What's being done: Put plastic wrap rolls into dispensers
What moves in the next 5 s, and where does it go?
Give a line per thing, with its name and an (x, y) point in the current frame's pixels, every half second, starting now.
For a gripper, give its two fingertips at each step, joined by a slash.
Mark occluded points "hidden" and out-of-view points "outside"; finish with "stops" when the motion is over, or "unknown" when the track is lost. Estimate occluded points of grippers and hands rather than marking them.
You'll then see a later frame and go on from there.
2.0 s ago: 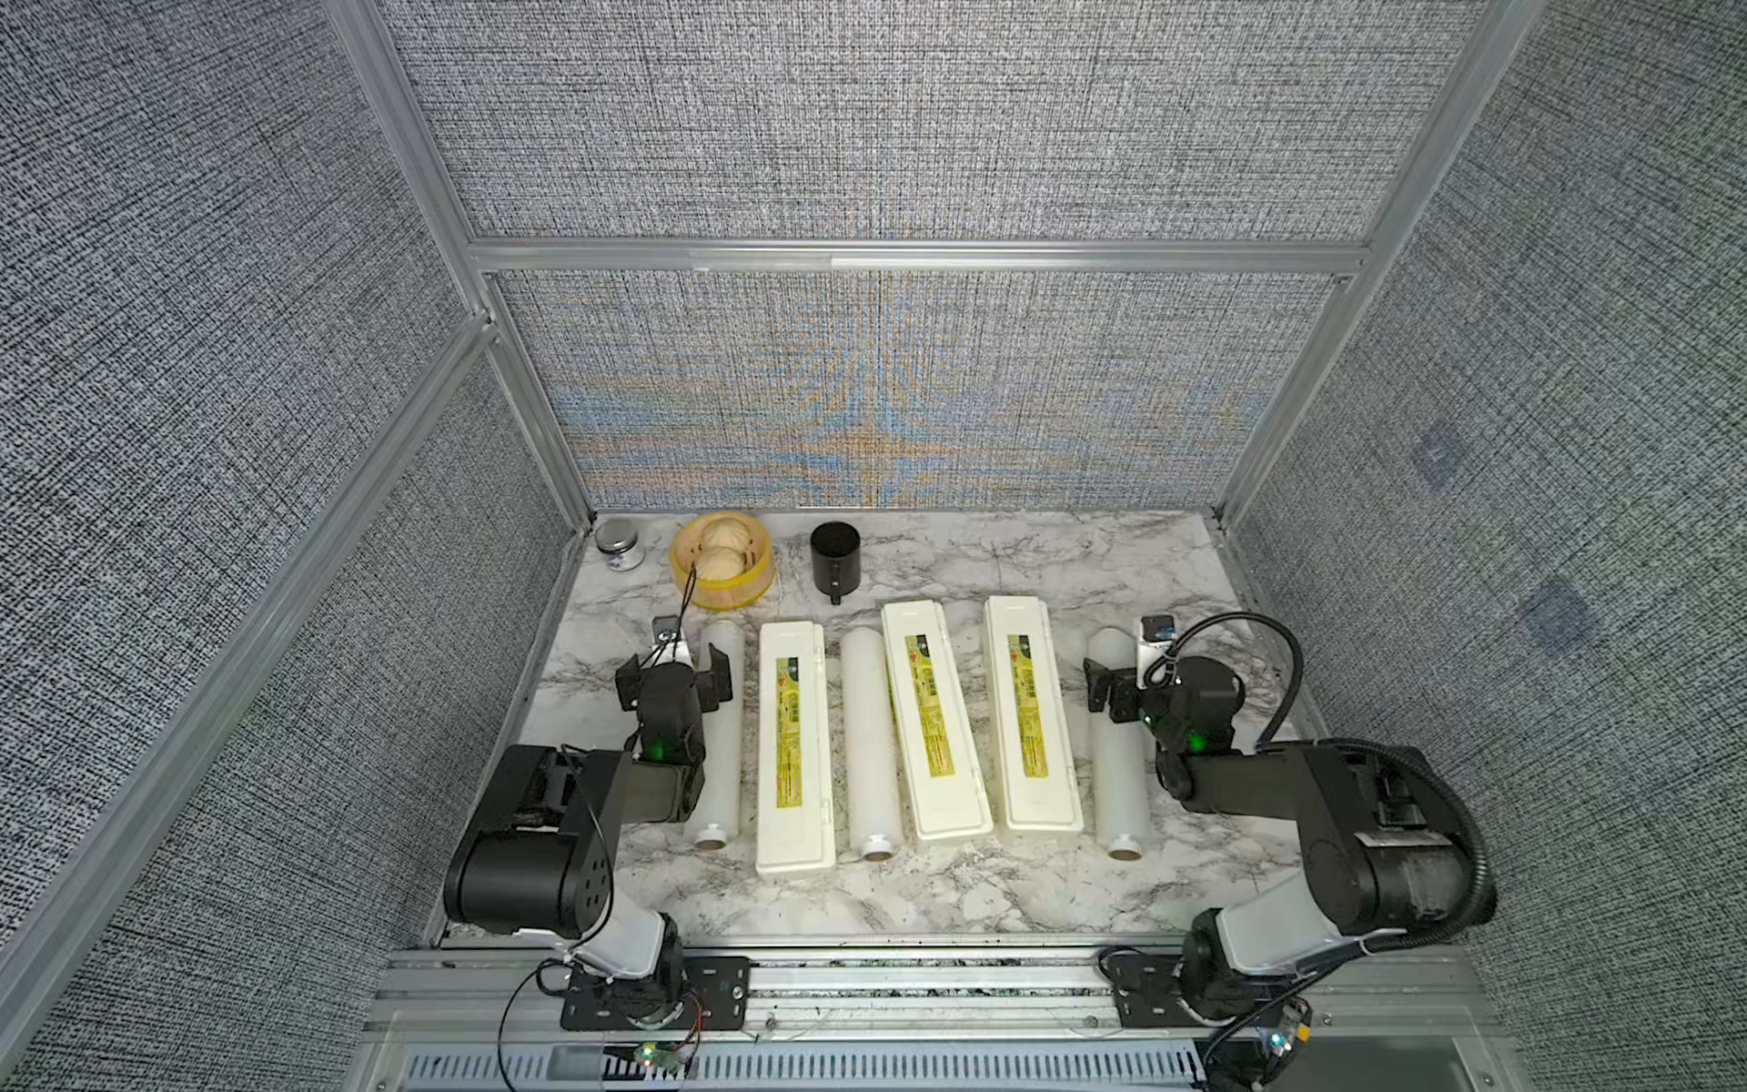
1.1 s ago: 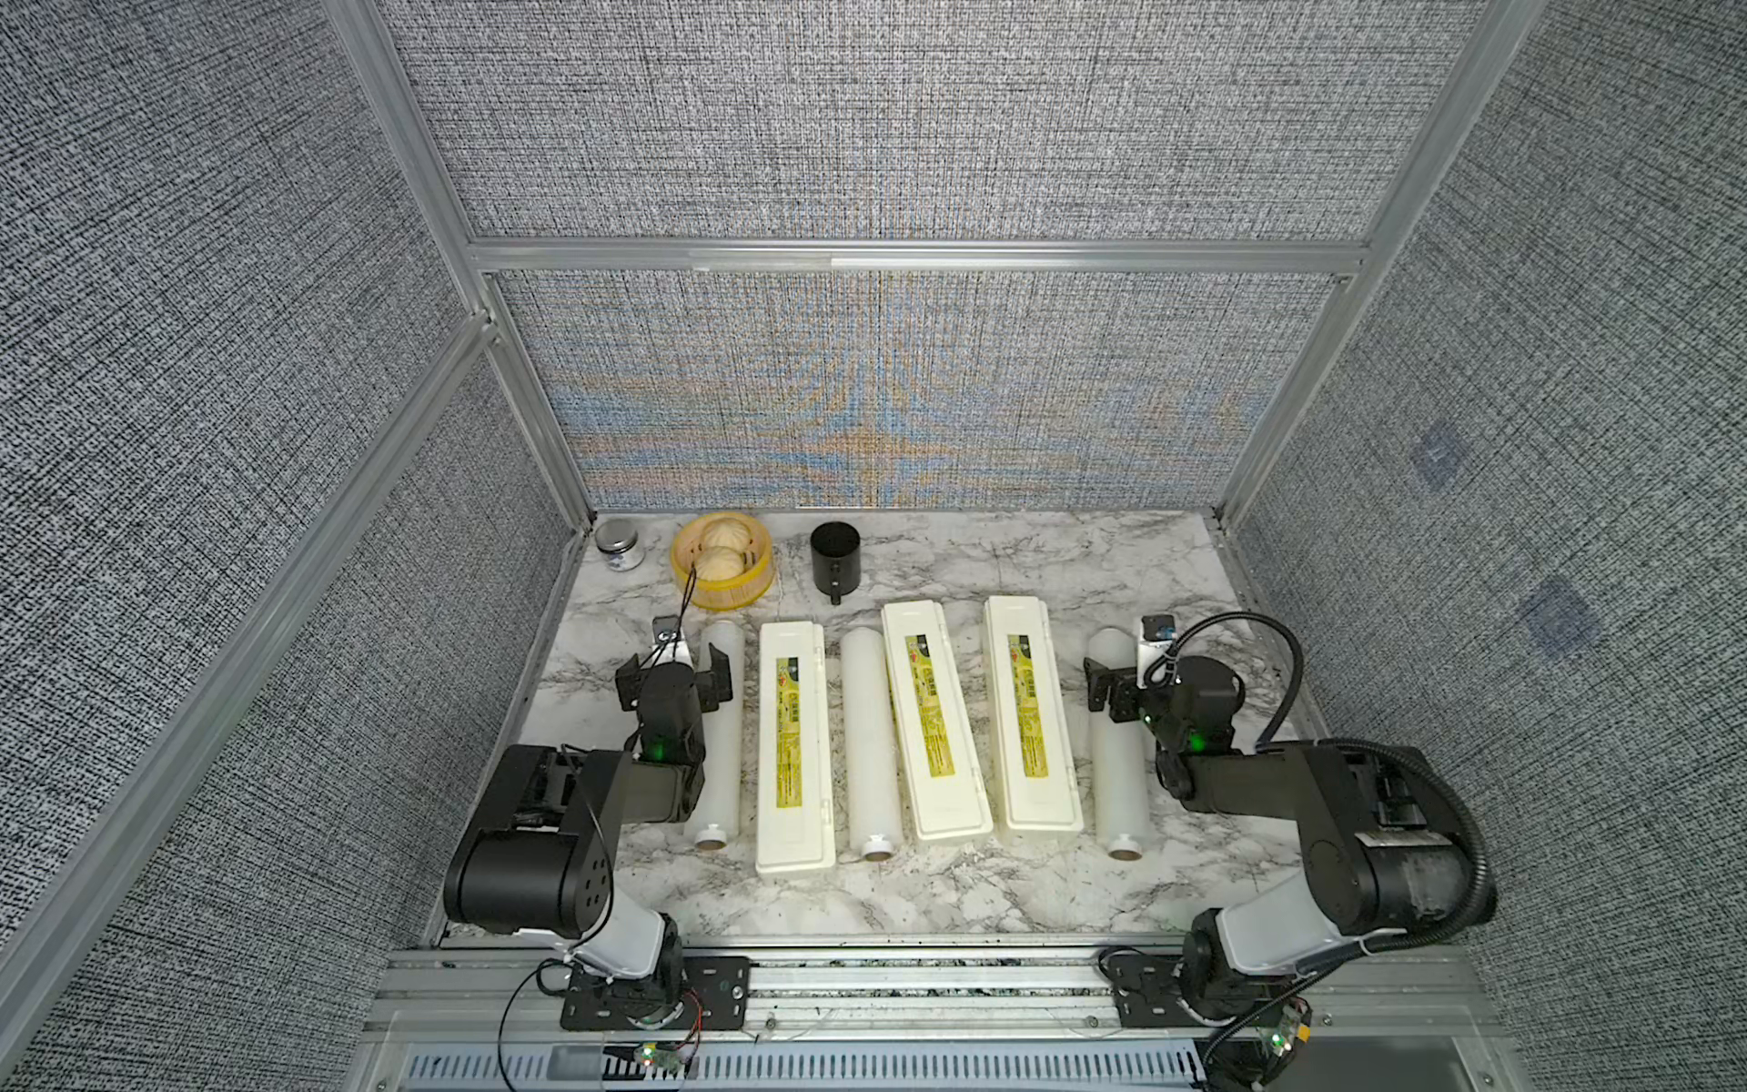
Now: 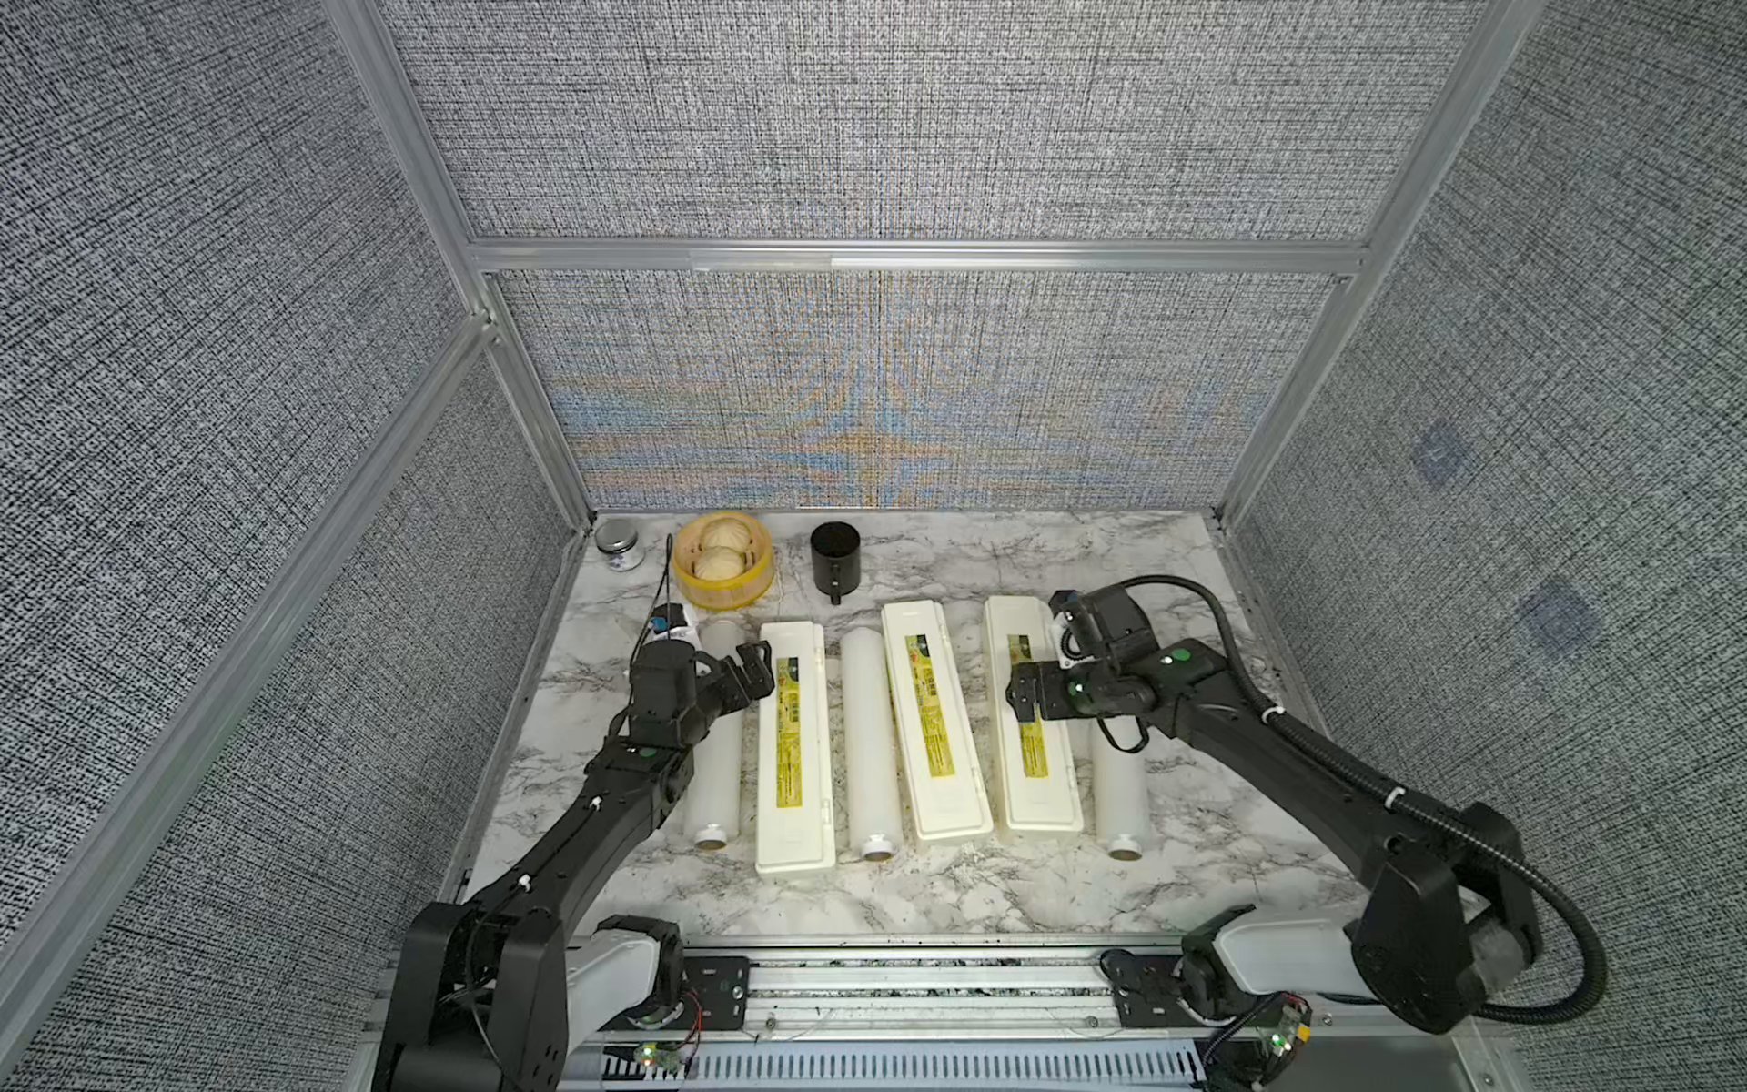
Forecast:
white dispenser base tray: (1032, 713) (1032, 713) (1033, 703) (1031, 663) (1001, 652) (989, 652) (984, 658) (981, 664) (985, 670) stops
dispenser lid with yellow label: (1032, 710) (1032, 710) (1038, 697) (1058, 655) (1040, 641) (1028, 641) (1021, 648) (1015, 658) (1025, 661) stops
robot's left gripper: (707, 668)/(765, 646) (744, 682)/(801, 664) (771, 661)/(827, 646) (866, 600)/(905, 594) (961, 566)/(974, 565) (961, 543)/(973, 537) (954, 543)/(961, 532) (961, 547)/(963, 539) (956, 559)/(961, 549) (953, 569)/(955, 562) (947, 569)/(953, 561)
robot's right gripper: (1009, 696)/(1075, 692) (996, 731)/(1061, 731) (994, 728)/(1051, 728) (1010, 676)/(1053, 681) (998, 672)/(1012, 675) (980, 680)/(986, 678) (976, 680)/(983, 676) (971, 648)/(976, 649) (979, 621)/(976, 626) (996, 620)/(992, 624) (969, 621)/(984, 621)

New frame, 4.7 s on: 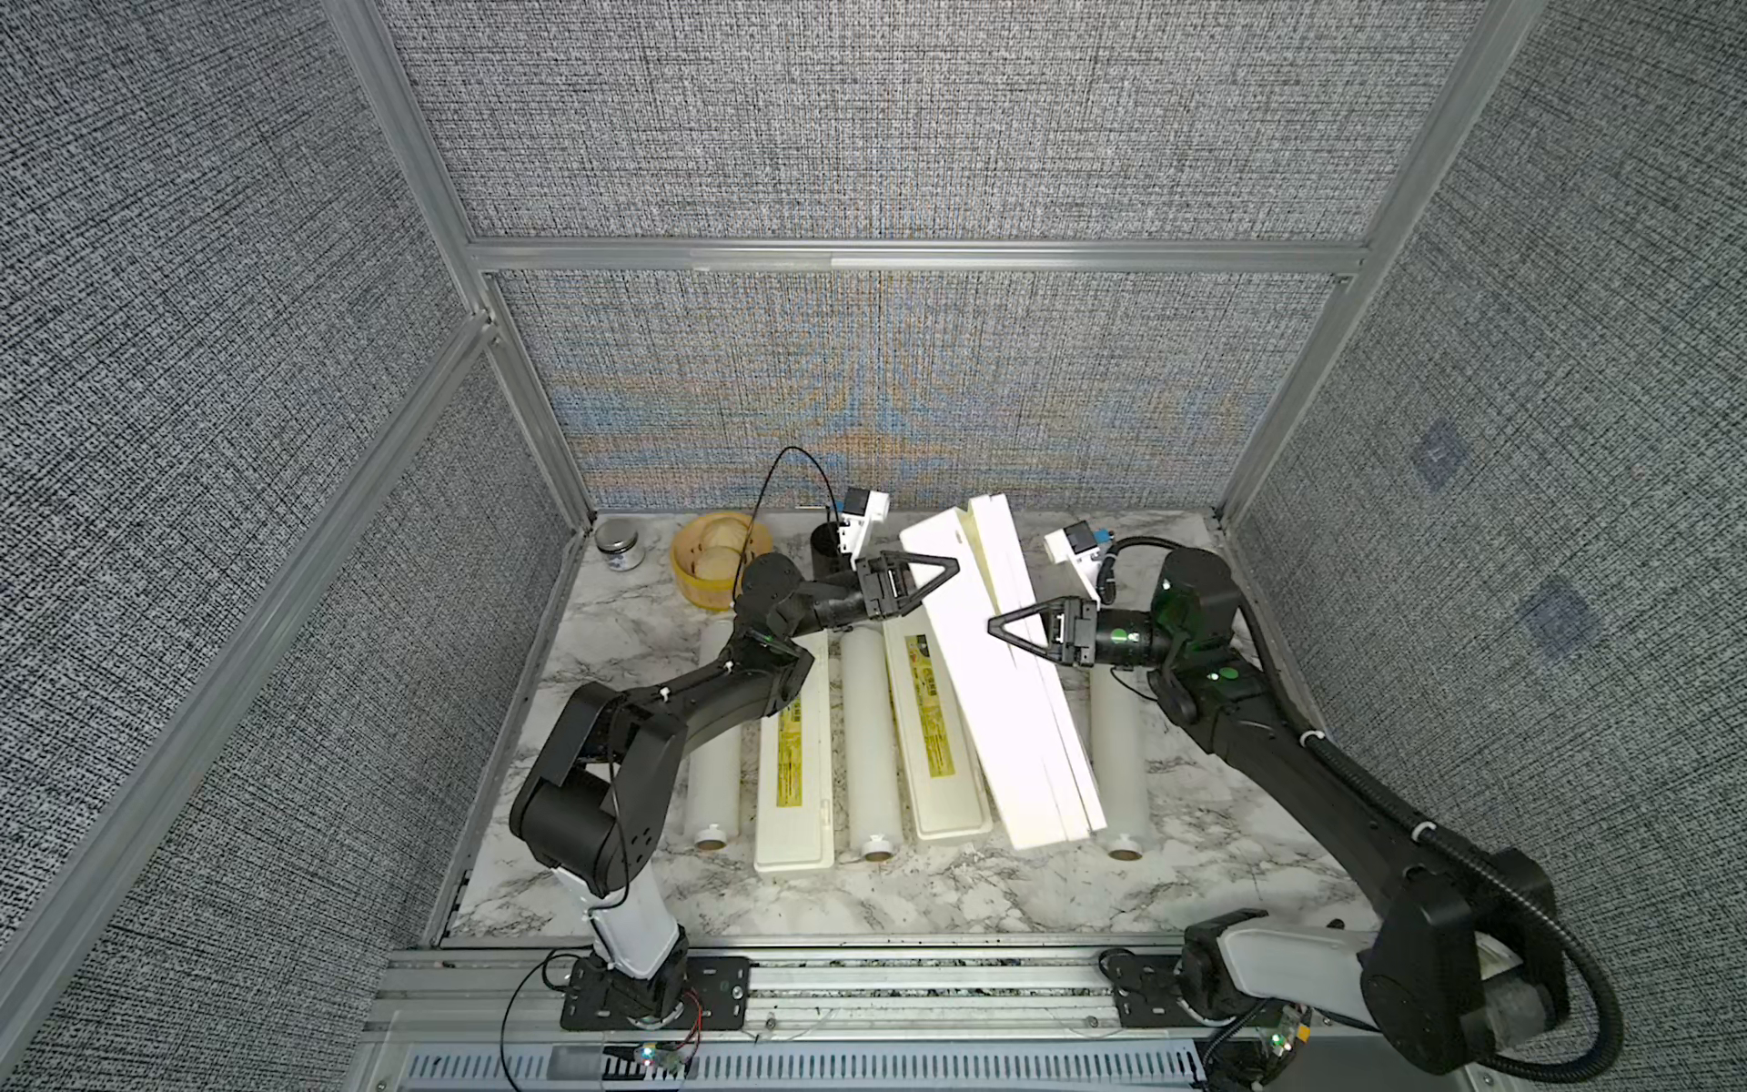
dispenser lid with yellow label: (1043, 661) (1031, 670) (1020, 680) (1015, 686) (1024, 688) (1050, 692) (1133, 707) (1219, 721) (1217, 729) stops
plastic wrap roll: (1117, 743) (1117, 743) (1117, 743) (1117, 743) (1117, 743) (1118, 743) (1124, 743) (1126, 742) (1114, 741) (1103, 740) (1048, 734)
robot's left gripper: (951, 571)/(954, 564) (946, 572)/(954, 563) (945, 585)/(959, 573) (939, 600)/(961, 585) (936, 602)/(957, 586) (934, 595)/(954, 581) (929, 596)/(949, 581) (933, 600)/(953, 583) (934, 604)/(954, 586) (933, 608)/(954, 589) (946, 604)/(968, 584)
robot's right gripper: (989, 623)/(987, 626) (962, 626)/(993, 621) (967, 617)/(1011, 607) (960, 602)/(991, 595) (984, 600)/(1004, 597) (1028, 605)/(1051, 604) (1112, 604)/(1138, 602) (1196, 635)/(1221, 631) (1180, 655)/(1208, 650) (1144, 655)/(1186, 650) (1078, 601)/(1112, 603)

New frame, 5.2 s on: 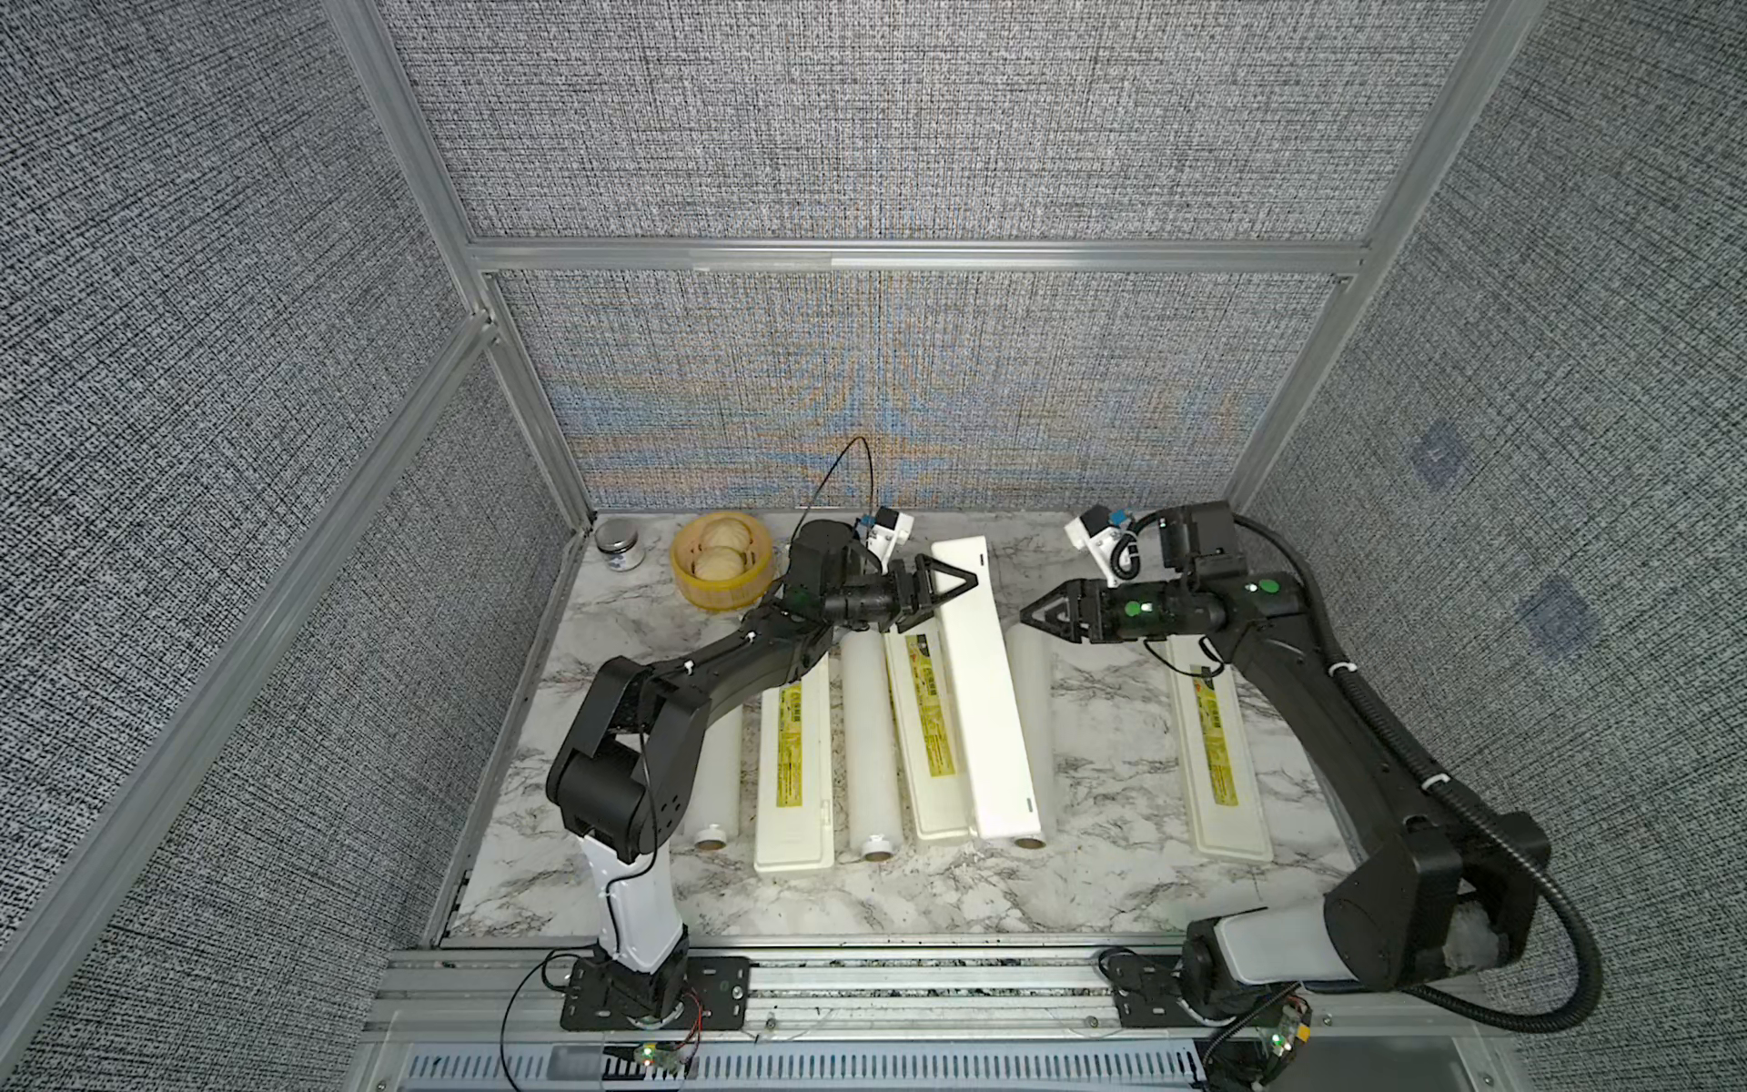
white dispenser base tray: (985, 685) (1009, 664) (1033, 643) (1083, 667) (1103, 705) (1095, 710) (1092, 710) (1092, 710) (1092, 710) (1092, 710) (1066, 708)
plastic wrap roll: (1026, 732) (1015, 730) (1004, 729) (1002, 729) (1002, 729) (1002, 729) (1002, 729) (1002, 729) (1002, 729) (998, 717) (990, 698)
robot's left gripper: (951, 599)/(973, 580) (962, 585)/(978, 567) (966, 572)/(980, 554) (952, 586)/(970, 565) (937, 619)/(973, 601) (954, 637)/(998, 623) (975, 674)/(1035, 681) (975, 712)/(1037, 726) (973, 735)/(1028, 746) (979, 724)/(1024, 733) (963, 684)/(1010, 685)
robot's right gripper: (1022, 615)/(1046, 617) (969, 645)/(980, 648) (993, 625)/(993, 625) (1054, 624)/(1055, 625) (1061, 680)/(1063, 680) (1048, 673)/(1077, 676) (1094, 673)/(1125, 682) (1097, 670)/(1129, 680) (1111, 678)/(1141, 691) (1098, 704)/(1128, 714) (1082, 727)/(1096, 728)

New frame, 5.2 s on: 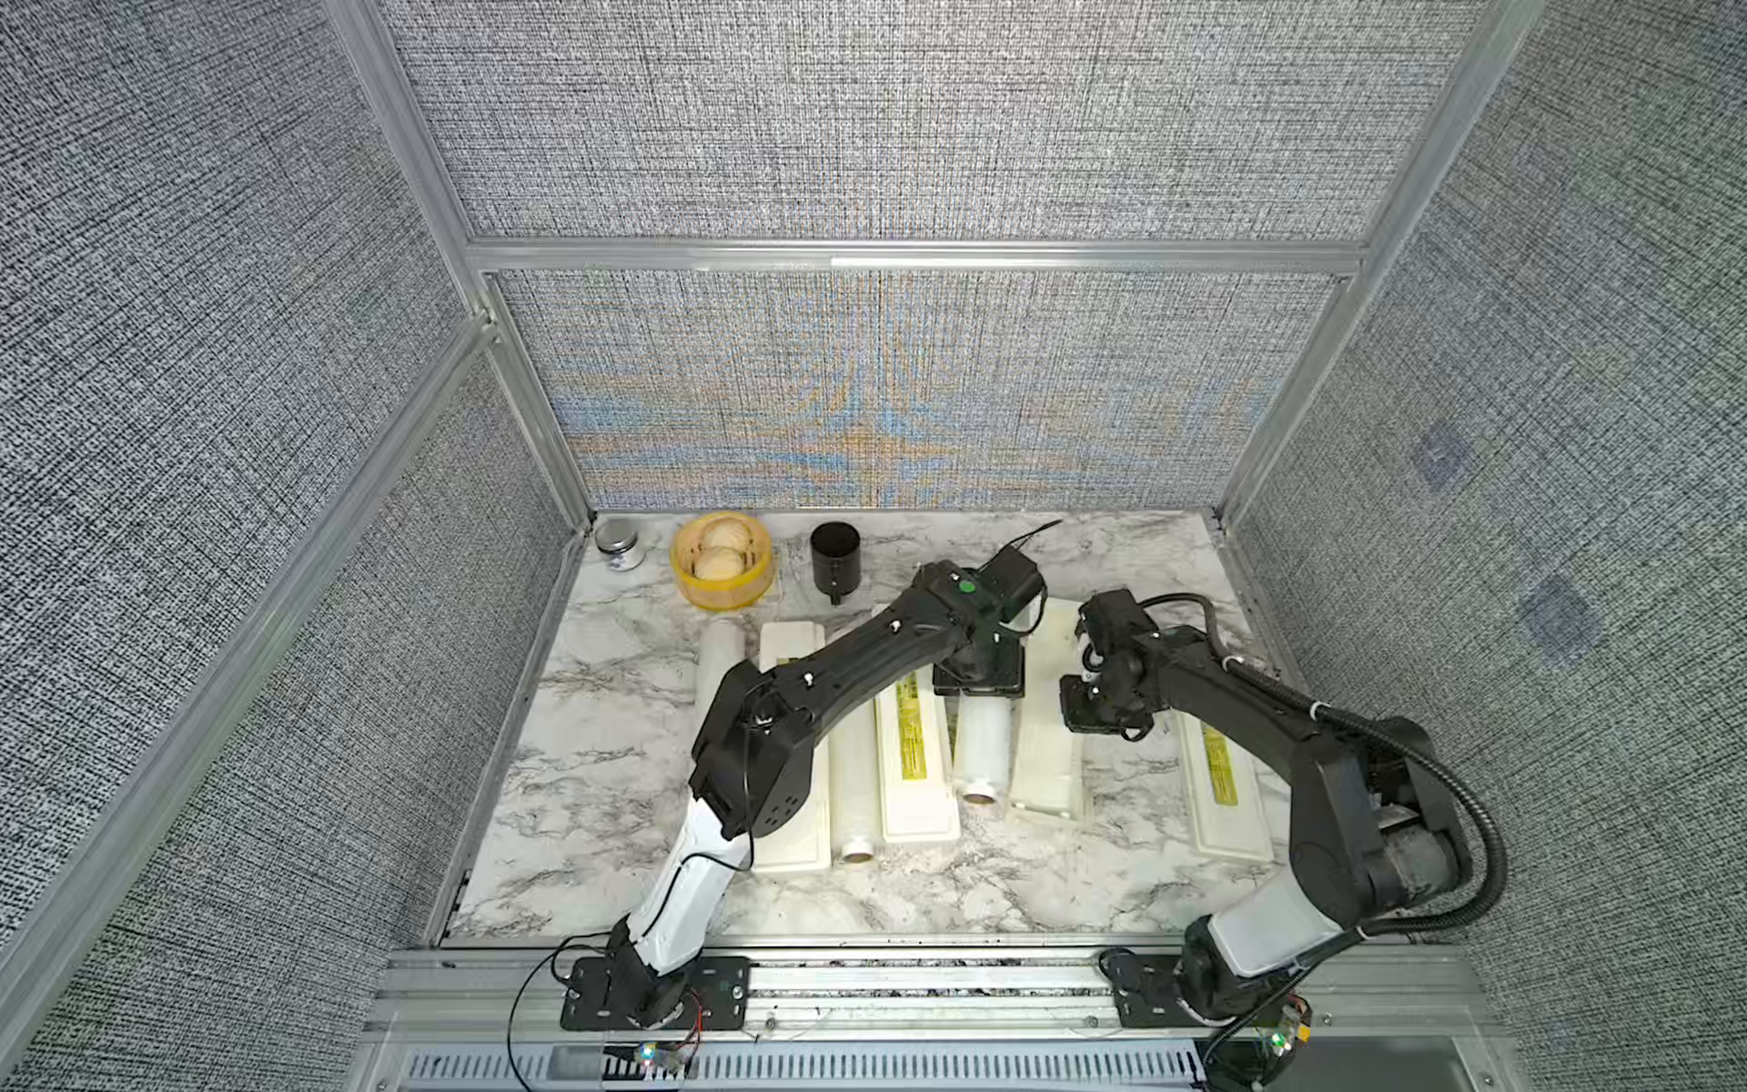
white dispenser base tray: (1048, 707) (1040, 704) (1038, 705) (1026, 708) stops
plastic wrap roll: (985, 691) (994, 688) (1030, 692) (1029, 702) (1017, 713) stops
robot's left gripper: (966, 689)/(1013, 689) (980, 690)/(1026, 690) (1017, 686)/(1062, 690) (1012, 702)/(1056, 708) (1003, 715)/(1047, 722) (993, 713)/(1046, 724) (1010, 689)/(1070, 697) (963, 674)/(1020, 675) (965, 668)/(1019, 668) (964, 646)/(1013, 648) (958, 646)/(1005, 647)
robot's right gripper: (1069, 723)/(1081, 723) (1056, 716)/(1078, 716) (1097, 707)/(1121, 710) (1103, 713)/(1127, 717) (1099, 722)/(1123, 727) (1098, 723)/(1122, 727) (1082, 720)/(1113, 725) (1033, 715)/(1077, 723) (1101, 716)/(1153, 727) (1172, 723)/(1237, 733) (1178, 731)/(1243, 742)

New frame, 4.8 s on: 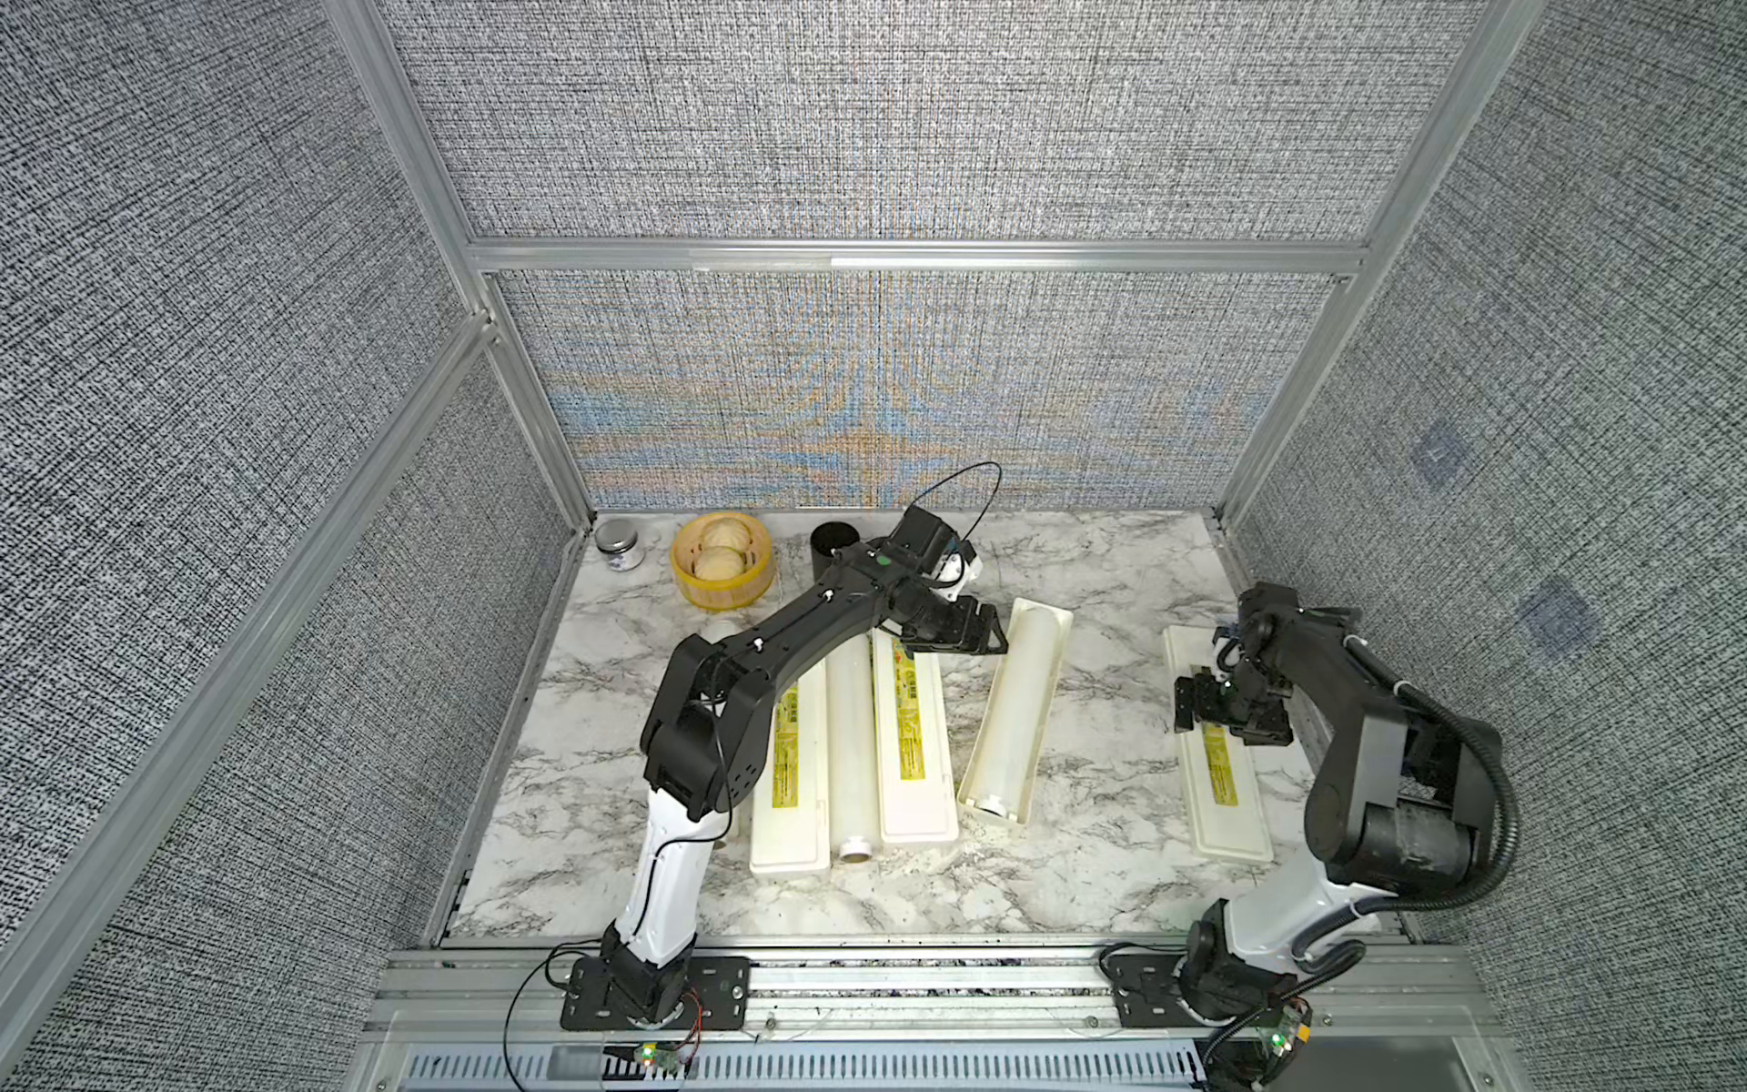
dispenser lid with yellow label: (1215, 740) (1209, 738) (1171, 731) (1112, 721) (1052, 713) (1031, 693) (1023, 703) stops
robot's left gripper: (959, 646)/(1006, 648) (959, 647)/(1005, 648) (956, 654)/(1002, 655) (951, 652)/(997, 652) (939, 632)/(984, 628) (911, 630)/(955, 622) stops
robot's right gripper: (1180, 730)/(1246, 741) (1169, 732)/(1231, 742) (1167, 736)/(1222, 748) (1126, 702)/(1178, 725) (1027, 695)/(1077, 721) (1003, 673)/(1054, 696) (1000, 689)/(1056, 709) (982, 689)/(1047, 712) (979, 684)/(1046, 703) (985, 676)/(1053, 695) (995, 702)/(1063, 722)

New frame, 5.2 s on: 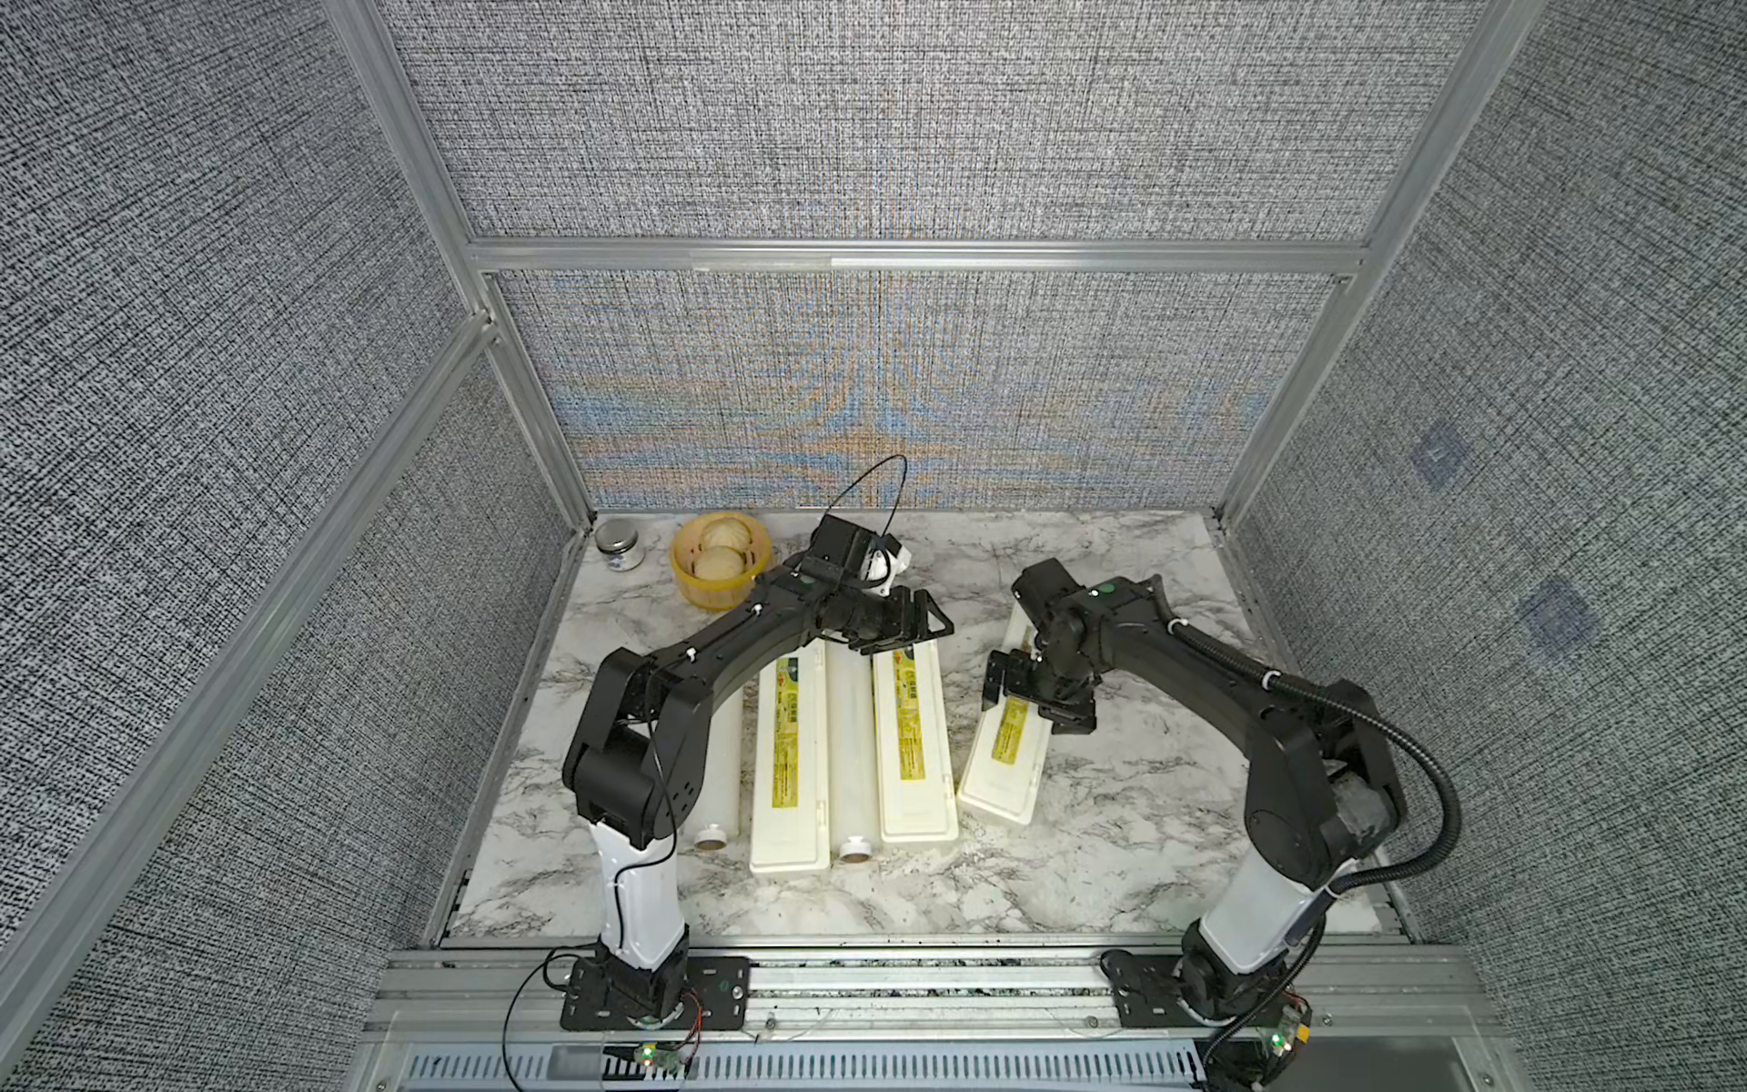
robot's left gripper: (913, 639)/(951, 628) (912, 639)/(951, 628) (920, 635)/(960, 625) (966, 644)/(1007, 634) (986, 670)/(1021, 660) (993, 678)/(1024, 668) (996, 685)/(1028, 675) (998, 717)/(1034, 707) (998, 769)/(1035, 761) (998, 784)/(1034, 777) (999, 790)/(1034, 782)
robot's right gripper: (986, 707)/(1051, 729) (981, 718)/(1044, 732) (1006, 733)/(1072, 731) (1001, 731)/(1067, 728) (1002, 734)/(1068, 732) (1009, 733)/(1076, 731) (1019, 781)/(1078, 792) (1019, 788)/(1066, 810) stops

